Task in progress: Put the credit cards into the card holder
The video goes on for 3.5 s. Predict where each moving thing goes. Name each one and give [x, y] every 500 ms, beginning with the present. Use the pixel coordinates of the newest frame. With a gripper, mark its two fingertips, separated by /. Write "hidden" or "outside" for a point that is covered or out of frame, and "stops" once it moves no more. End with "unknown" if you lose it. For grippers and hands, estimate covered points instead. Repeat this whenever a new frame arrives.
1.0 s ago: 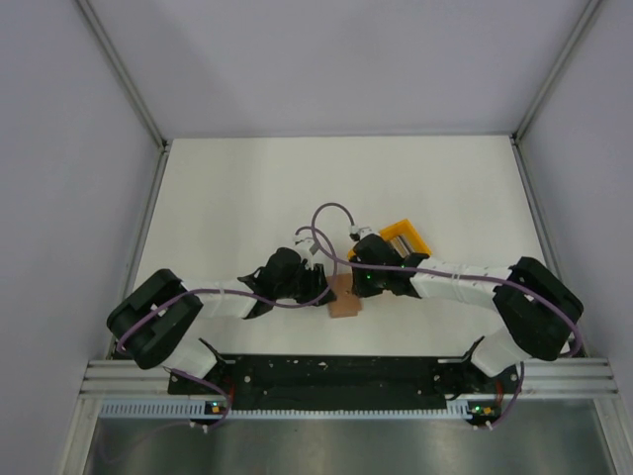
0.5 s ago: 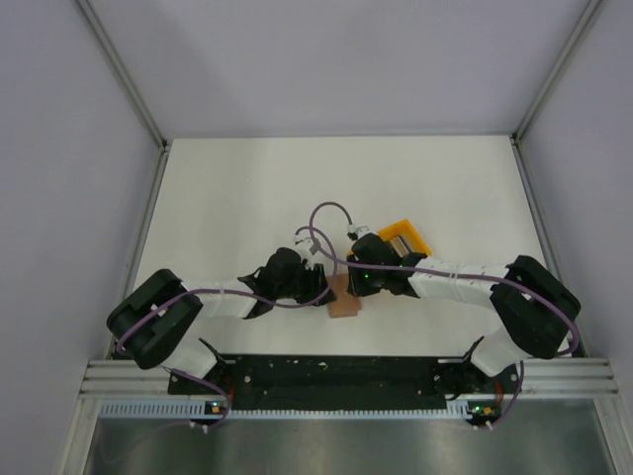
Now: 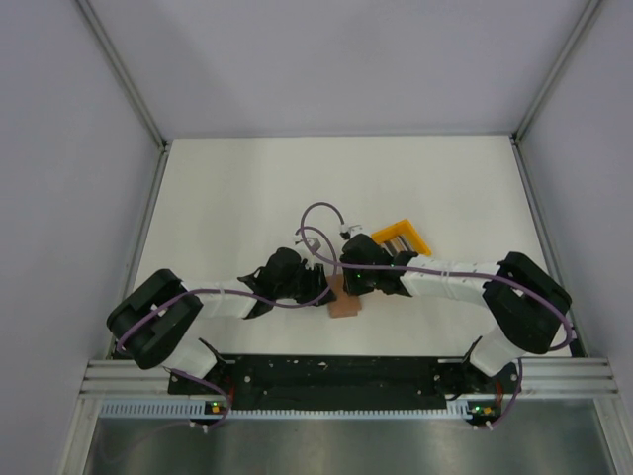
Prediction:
robot's left gripper: [327, 295]/[335, 297] [327, 295]/[335, 297] [327, 295]/[335, 297] [327, 295]/[335, 297] [324, 295]/[335, 297] [319, 296]/[333, 298] [297, 295]/[325, 292] [278, 265]/[309, 259]
robot's right gripper: [345, 288]/[349, 287] [346, 288]/[348, 288] [347, 288]/[348, 288] [346, 287]/[348, 287] [350, 288]/[354, 287] [354, 298]/[364, 296] [347, 295]/[362, 292] [388, 251]/[416, 257]

